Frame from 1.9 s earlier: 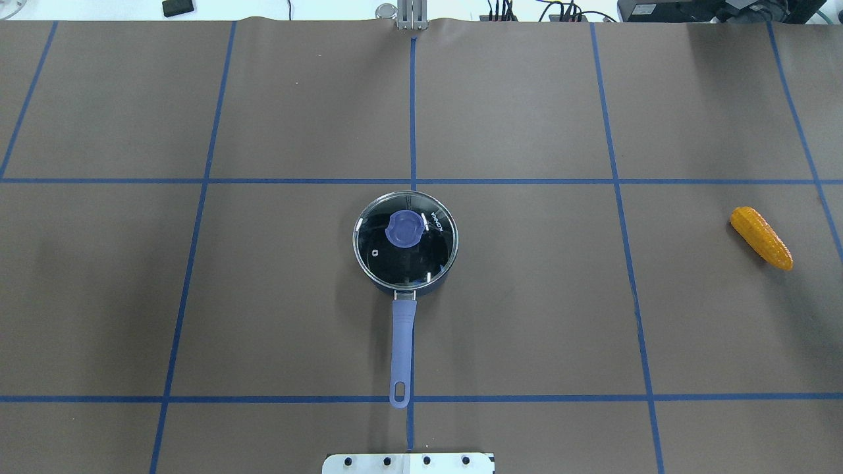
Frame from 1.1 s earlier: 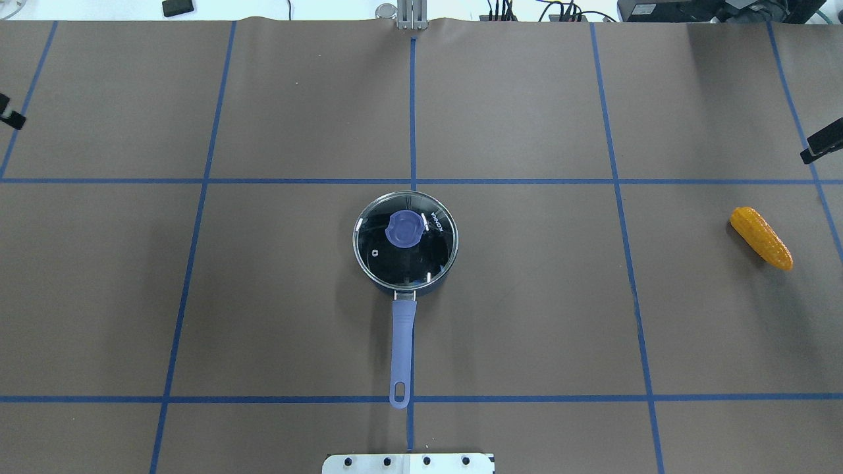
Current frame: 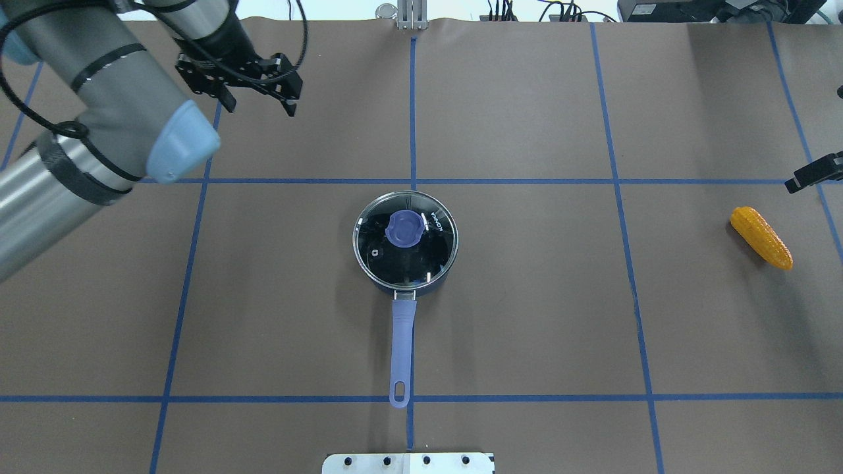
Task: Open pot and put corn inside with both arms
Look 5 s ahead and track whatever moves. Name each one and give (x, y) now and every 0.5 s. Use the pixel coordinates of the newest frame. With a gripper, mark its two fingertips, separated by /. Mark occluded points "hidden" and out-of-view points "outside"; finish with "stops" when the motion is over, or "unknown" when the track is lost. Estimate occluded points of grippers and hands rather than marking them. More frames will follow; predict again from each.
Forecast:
yellow corn cob: (761, 238) (761, 238) (761, 238) (761, 238) (761, 238) (761, 238) (762, 235) (754, 213) (738, 184) (719, 158) (710, 148)
robot's left gripper: (258, 113)/(314, 118) (334, 151)/(393, 158) (350, 170)/(408, 177) (351, 172)/(409, 180) (350, 173)/(408, 180) (348, 174)/(407, 181) (348, 174)/(407, 181) (357, 196)/(415, 205) (373, 228)/(427, 240) (381, 228)/(433, 241) (382, 231)/(433, 243)
robot's right gripper: (790, 191)/(833, 179) (771, 217)/(810, 202) (756, 235)/(793, 218) (746, 245)/(781, 226) (750, 250)/(779, 232) (752, 248)/(771, 236) (756, 242)/(769, 234) (747, 214)/(760, 206) (726, 185)/(741, 176) (706, 161)/(723, 152) (702, 158)/(719, 149)

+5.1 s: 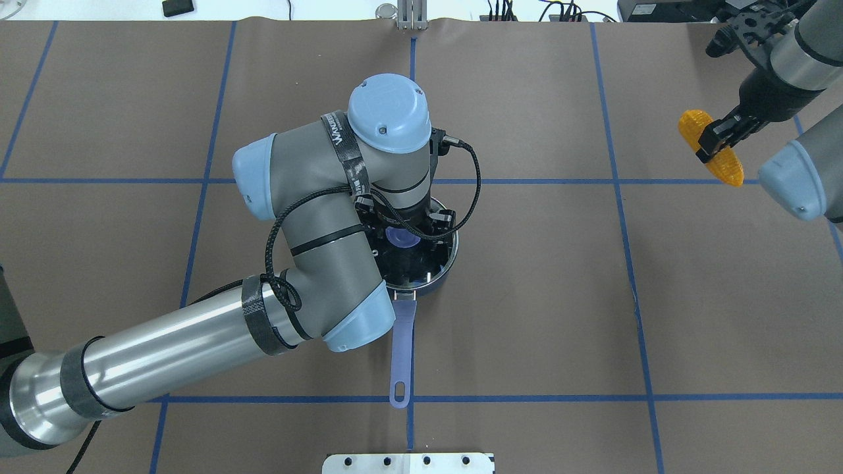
glass lid with blue knob: (406, 240) (410, 242) (414, 237) (392, 218) (336, 194) (214, 164) (186, 168) (157, 173) (142, 184) (137, 198) (137, 208)
yellow corn cob: (710, 147) (709, 147) (703, 150) (658, 163) (586, 181) (467, 217) (442, 229) (416, 242) (406, 248) stops
robot's left gripper: (383, 231)/(433, 243) (390, 234)/(431, 244) (396, 232)/(429, 240) (365, 206)/(399, 214) (267, 167)/(300, 179) (168, 148)/(198, 164) (135, 145)/(164, 162) (127, 155)/(155, 172) (124, 170)/(150, 186) (119, 186)/(143, 200) (114, 197)/(138, 211)
robot's right gripper: (702, 158)/(719, 149) (700, 158)/(717, 149) (696, 159)/(713, 150) (638, 175)/(655, 168) (524, 207)/(544, 201) (435, 230)/(456, 225) (407, 254)/(427, 248) (399, 260)/(428, 251) (389, 244)/(440, 229) (408, 203)/(460, 191) (419, 200)/(471, 188)

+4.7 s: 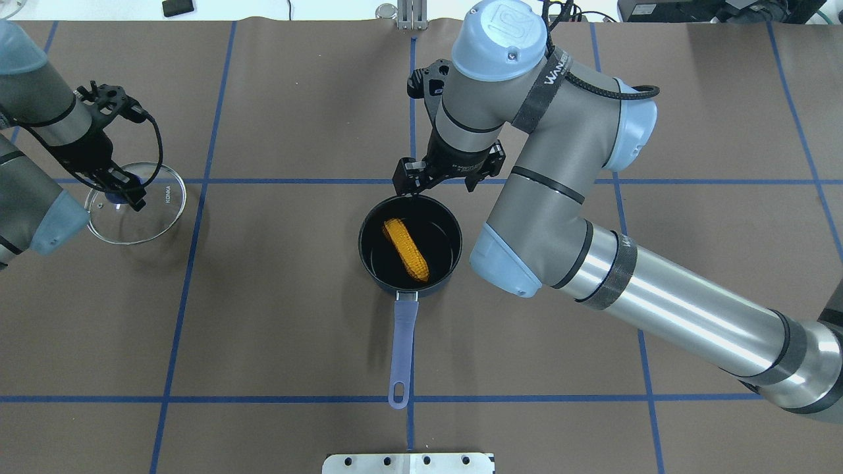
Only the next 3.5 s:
glass lid with blue knob: (136, 203) (137, 211) (139, 218) stops
robot's left gripper: (118, 192)/(141, 205) (114, 198)/(139, 212) (117, 196)/(148, 213) (87, 145)/(125, 163) (14, 90)/(59, 105) outside/(20, 107) outside outside
robot's right gripper: (413, 200)/(466, 188) (421, 200)/(473, 188) (426, 196)/(477, 184) (459, 163)/(511, 154) (567, 102)/(621, 98) (709, 95)/(764, 82) (801, 99)/outside outside

